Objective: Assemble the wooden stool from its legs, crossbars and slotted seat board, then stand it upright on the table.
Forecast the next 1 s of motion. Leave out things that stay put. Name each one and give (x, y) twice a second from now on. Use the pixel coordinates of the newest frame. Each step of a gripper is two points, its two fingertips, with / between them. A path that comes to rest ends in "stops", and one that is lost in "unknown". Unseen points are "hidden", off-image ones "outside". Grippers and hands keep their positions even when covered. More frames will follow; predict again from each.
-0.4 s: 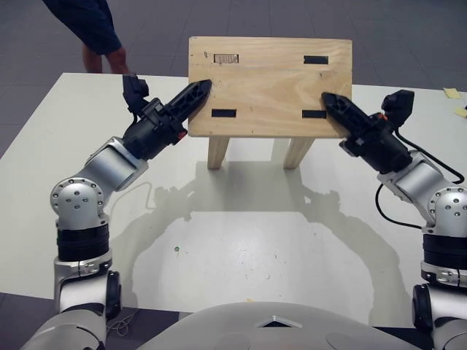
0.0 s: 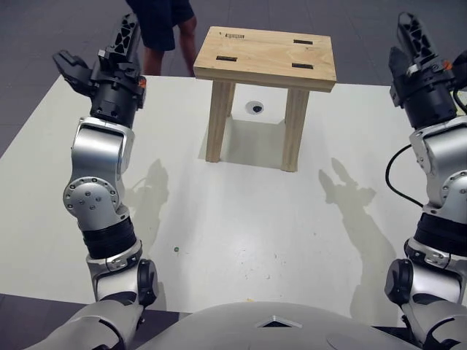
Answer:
left gripper: (132, 14)/(134, 51) (134, 65)/(89, 79) (120, 58)/(71, 71)
right gripper: (403, 12)/(394, 47) (347, 108)/(389, 118) (306, 120)/(347, 123)

